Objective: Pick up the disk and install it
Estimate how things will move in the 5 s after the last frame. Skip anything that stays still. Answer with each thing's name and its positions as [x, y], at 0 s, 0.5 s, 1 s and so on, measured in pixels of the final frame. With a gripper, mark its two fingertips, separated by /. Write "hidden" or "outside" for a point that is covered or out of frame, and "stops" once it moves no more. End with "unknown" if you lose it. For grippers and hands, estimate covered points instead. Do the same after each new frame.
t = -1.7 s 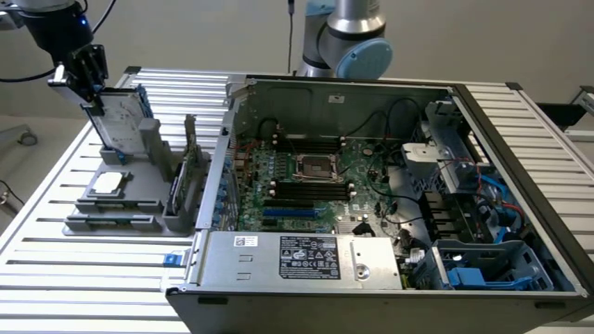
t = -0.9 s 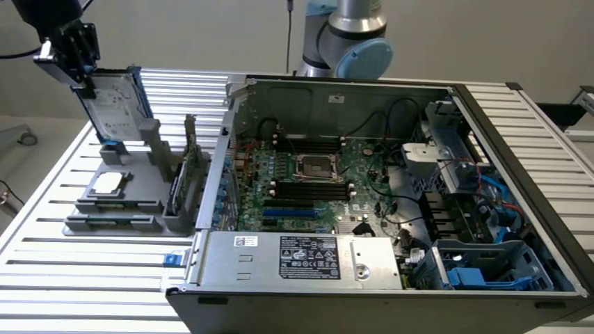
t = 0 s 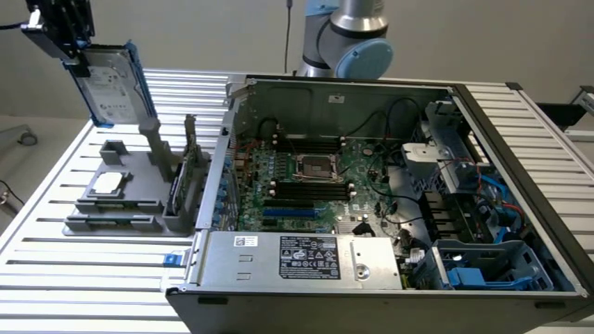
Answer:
hard disk in blue caddy: [111, 87] [120, 75] [128, 65] [139, 58] [149, 50] [161, 46] [174, 44] [187, 41] [200, 39] [216, 38] [231, 38]
gripper: [93, 72]/[87, 80] [98, 60]/[93, 67] [107, 46]/[101, 53] [117, 37]/[112, 44] [129, 30]/[124, 37] [142, 25]/[137, 31] [155, 19]/[151, 26] [167, 19]/[164, 25] [182, 18]/[179, 25] [197, 17]/[195, 24] [213, 16]/[211, 23]

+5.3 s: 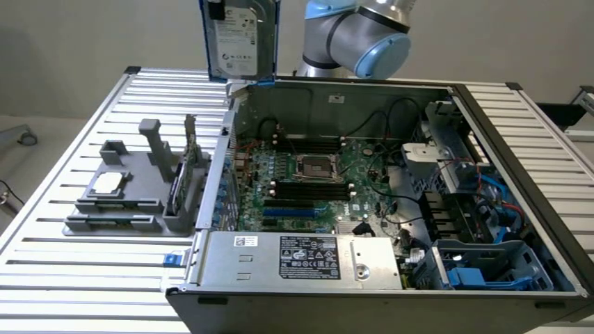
hard disk in blue caddy: [240, 37] [256, 36] [271, 37] [286, 37] [300, 39] [313, 42] [327, 44] [337, 47] [342, 50] [346, 53] [349, 55]
gripper: [222, 16]/[221, 23] [238, 15]/[237, 23] [253, 15]/[253, 23] [268, 16]/[268, 24] [283, 18]/[283, 26] [297, 20]/[298, 28] [309, 23]/[311, 32] [320, 27]/[322, 36] [323, 30]/[325, 39] [326, 33]/[328, 43] [329, 37]/[331, 46]

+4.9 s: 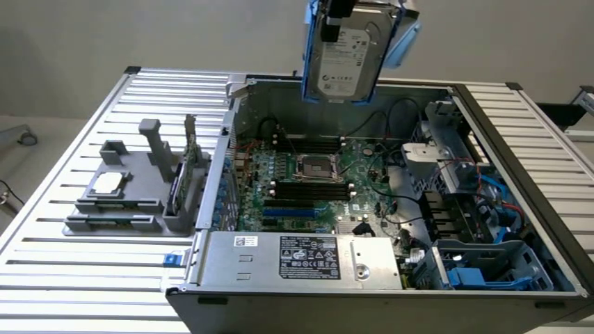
hard disk in blue caddy: [348, 55] [351, 57] [355, 60] [360, 63] [367, 67] [373, 71] [380, 74] [387, 78] [393, 83] [399, 86] [404, 90]
gripper: [329, 36]/[331, 45] [331, 39]/[333, 49] [334, 43]/[337, 53] [340, 46]/[342, 57] [348, 50]/[351, 60] [354, 53]/[357, 64] [361, 57]/[364, 68] [366, 60]/[370, 72] [371, 64]/[375, 76] [377, 68]/[381, 80] [382, 72]/[386, 84]

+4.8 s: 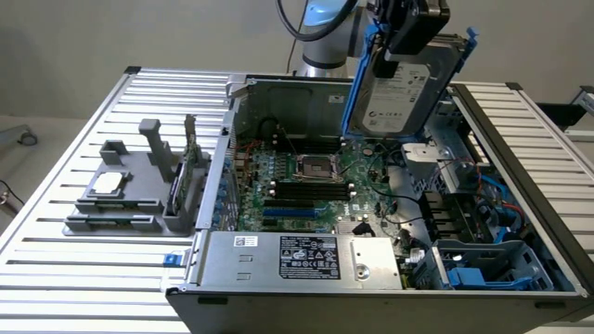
hard disk in blue caddy: [402, 88] [408, 92] [413, 96] [419, 100] [424, 104] [429, 109] [433, 113] [438, 118] [442, 124] [447, 129] [452, 136]
gripper: [380, 70]/[384, 83] [385, 74]/[389, 87] [389, 78]/[394, 92] [394, 83]/[399, 96] [398, 87]/[403, 101] [402, 92]/[407, 106] [406, 96]/[411, 111] [409, 101]/[415, 117] [413, 106]/[418, 122] [416, 112]/[422, 128] [420, 117]/[427, 134]

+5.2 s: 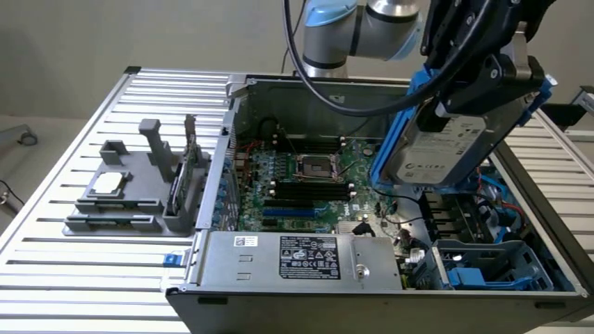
hard disk in blue caddy: [454, 138] [460, 145] [465, 153] [470, 161] [476, 170] [483, 179] [499, 185] [519, 187] [532, 191] [541, 198] [545, 209]
gripper: [422, 120]/[429, 137] [427, 126]/[434, 144] [432, 134]/[439, 152] [436, 141]/[443, 161] [442, 150]/[449, 171] [449, 161]/[457, 183] [464, 166]/[473, 188] [488, 168]/[498, 190] [503, 171]/[513, 193] [508, 178]/[519, 200] [511, 188]/[522, 210]

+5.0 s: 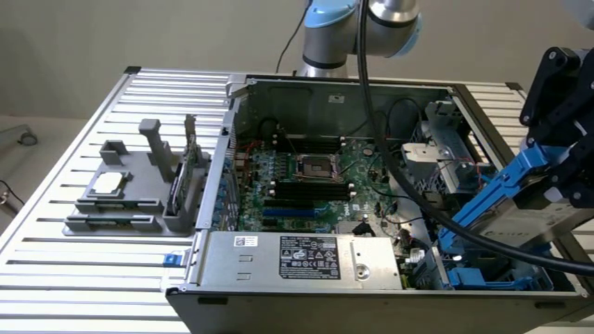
hard disk in blue caddy: [545, 209] [549, 213] [551, 215] [550, 215] [548, 218] [546, 220] [545, 222] [543, 224] [542, 225] stops
gripper: [511, 188]/[522, 210] [517, 192]/[529, 214] [517, 192]/[529, 215] [517, 193]/[528, 215] [515, 195]/[526, 217] [513, 198]/[524, 220] [512, 199]/[523, 221] [511, 200]/[522, 222] [510, 201]/[520, 223] [508, 203]/[519, 225] [507, 205]/[517, 227]

